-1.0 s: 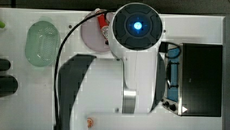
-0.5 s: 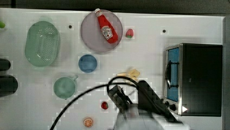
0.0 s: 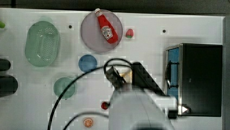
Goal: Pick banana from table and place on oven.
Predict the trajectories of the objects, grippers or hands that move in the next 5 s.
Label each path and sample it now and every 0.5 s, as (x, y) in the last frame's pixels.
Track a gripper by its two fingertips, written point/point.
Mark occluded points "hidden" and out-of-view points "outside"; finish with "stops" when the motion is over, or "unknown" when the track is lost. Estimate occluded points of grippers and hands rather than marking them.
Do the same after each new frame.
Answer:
peeled yellow toy banana: (130, 75) hidden (130, 75) (130, 75) (131, 74) (132, 70) (135, 65) (160, 69) (185, 76) (204, 81) hidden
gripper: (132, 96)/(116, 75) (130, 88)/(119, 73) (133, 84)/(124, 71) (133, 84)/(126, 72) (128, 84)/(123, 78) (129, 78)/(125, 73) (134, 73)/(129, 66) (158, 69)/(153, 61) (192, 85)/(188, 77) (208, 91)/(204, 85) (205, 92)/(198, 84)

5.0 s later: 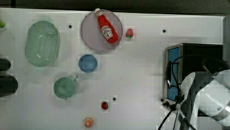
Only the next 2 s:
gripper: (206, 92)/(198, 83) (214, 91)/(201, 75) (175, 81)/(160, 68) (110, 89)/(88, 71) (123, 96)/(103, 72)

